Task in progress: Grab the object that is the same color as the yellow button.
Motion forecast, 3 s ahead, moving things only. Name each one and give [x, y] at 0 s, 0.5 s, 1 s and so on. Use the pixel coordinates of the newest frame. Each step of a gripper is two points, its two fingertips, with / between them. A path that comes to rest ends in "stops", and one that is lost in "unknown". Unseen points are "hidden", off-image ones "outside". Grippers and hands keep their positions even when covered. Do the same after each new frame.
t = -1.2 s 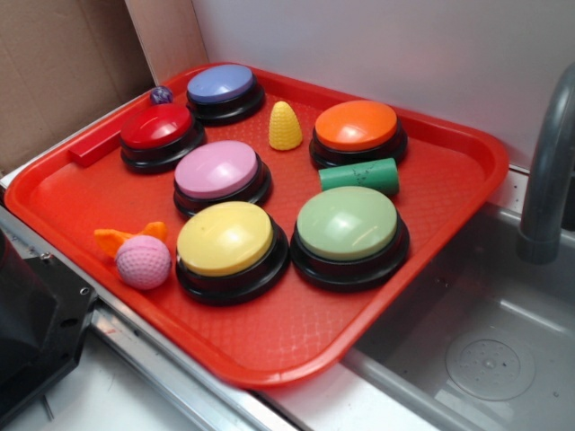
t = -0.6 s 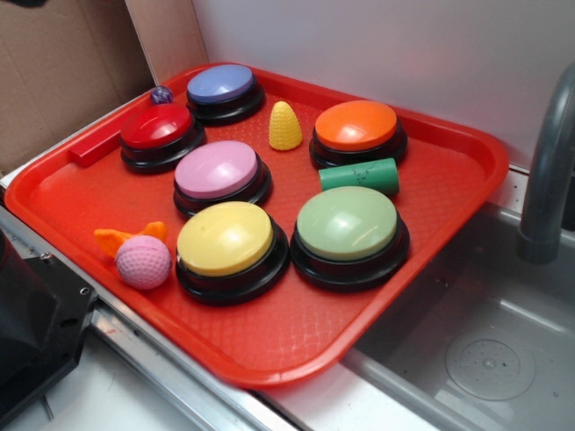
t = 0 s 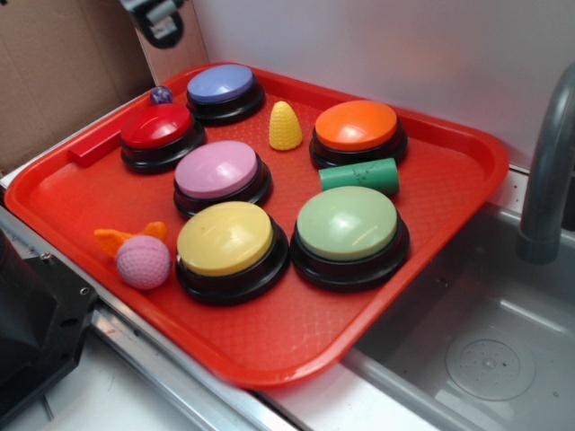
yellow toy corn: [285, 127] [285, 127] [285, 127] [285, 126] [287, 120] [282, 120] [231, 62]
robot's right gripper: [144, 8]/[170, 36] [250, 53]/[263, 81] [284, 92]/[296, 121] [292, 105]/[301, 136] [290, 120]/[296, 144] [291, 123]/[297, 143] [231, 61]/[250, 77]

